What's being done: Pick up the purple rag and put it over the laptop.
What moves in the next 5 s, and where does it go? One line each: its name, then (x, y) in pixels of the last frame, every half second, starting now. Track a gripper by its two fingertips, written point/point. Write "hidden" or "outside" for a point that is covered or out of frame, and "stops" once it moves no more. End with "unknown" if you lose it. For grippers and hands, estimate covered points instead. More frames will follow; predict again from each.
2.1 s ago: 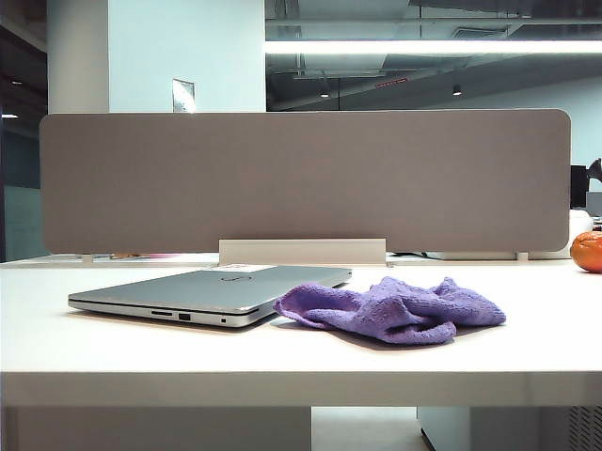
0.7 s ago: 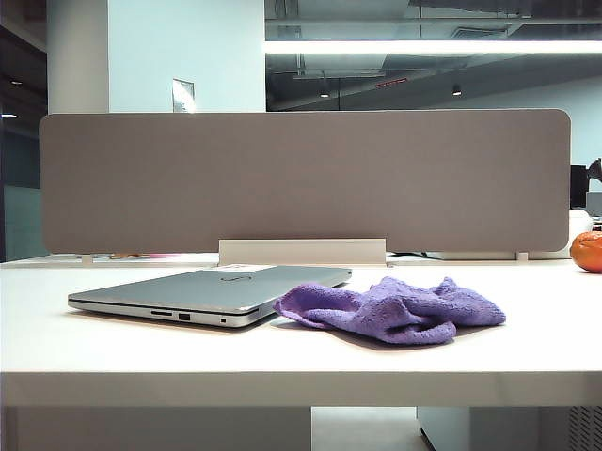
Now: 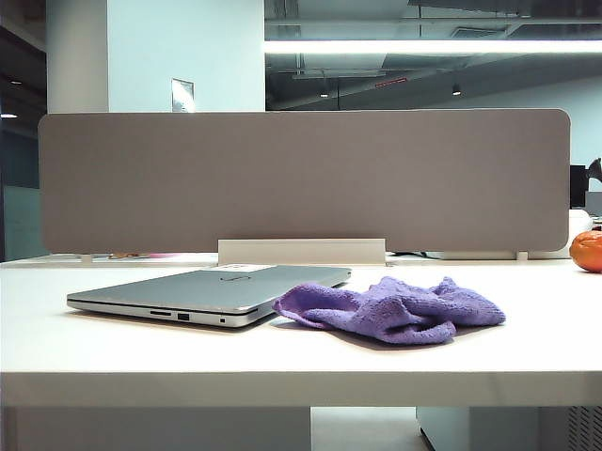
purple rag: (390, 311) (390, 311) (390, 311) (390, 311) (390, 311) (390, 311) (390, 311) (390, 311) (392, 311) (396, 310) (397, 277)
robot's left gripper: outside outside (87, 61)/(88, 60) (193, 131)/(194, 130) (312, 171)/(313, 170) (348, 214)/(350, 213) (375, 262)/(402, 260) (354, 283)/(422, 281) (368, 321)/(439, 328) (392, 314)/(403, 316) (409, 235)/(411, 235)

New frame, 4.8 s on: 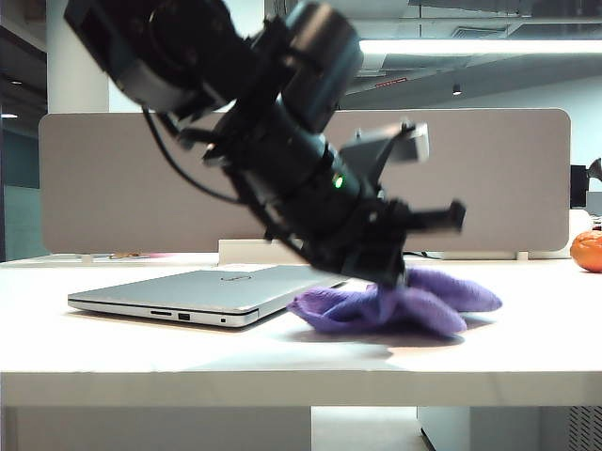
purple rag: (395, 301) (402, 224) (325, 202) (262, 223) (239, 254) (232, 263) stops
robot's left gripper: (400, 280)/(404, 280) (405, 156)/(407, 156) (310, 148)/(311, 148) (247, 163)/(248, 163) (225, 235)/(244, 243) (188, 227)/(242, 248) (174, 172)/(212, 182) (147, 106)/(148, 106) (75, 68)/(76, 68) outside outside

